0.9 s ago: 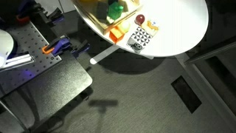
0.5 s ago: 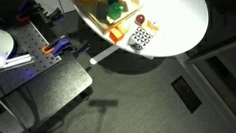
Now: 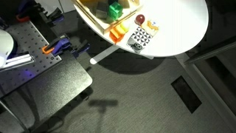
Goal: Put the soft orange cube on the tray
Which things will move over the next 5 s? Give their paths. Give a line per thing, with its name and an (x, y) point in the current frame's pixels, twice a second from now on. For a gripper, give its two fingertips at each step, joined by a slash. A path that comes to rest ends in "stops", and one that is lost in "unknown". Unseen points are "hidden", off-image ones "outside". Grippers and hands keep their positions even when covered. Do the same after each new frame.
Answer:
soft orange picture cube: (149, 29) (149, 29) (149, 29) (149, 29) (149, 29) (149, 29) (149, 29) (149, 29) (149, 29) (150, 30) (155, 34)
black robot gripper: outside outside outside (136, 0)/(153, 4) (138, 6)/(156, 15) (139, 12)/(156, 23) (139, 13)/(156, 23) (138, 15)/(155, 25) (141, 21)/(155, 29) (144, 23)/(154, 30) (154, 25)/(159, 28)

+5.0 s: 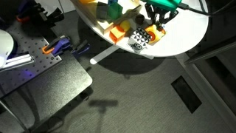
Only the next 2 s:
soft orange picture cube: (155, 34) (165, 22) (154, 5) (138, 0) (131, 0)
black robot gripper: (154, 25)/(159, 28) (167, 14)/(170, 16) outside outside outside

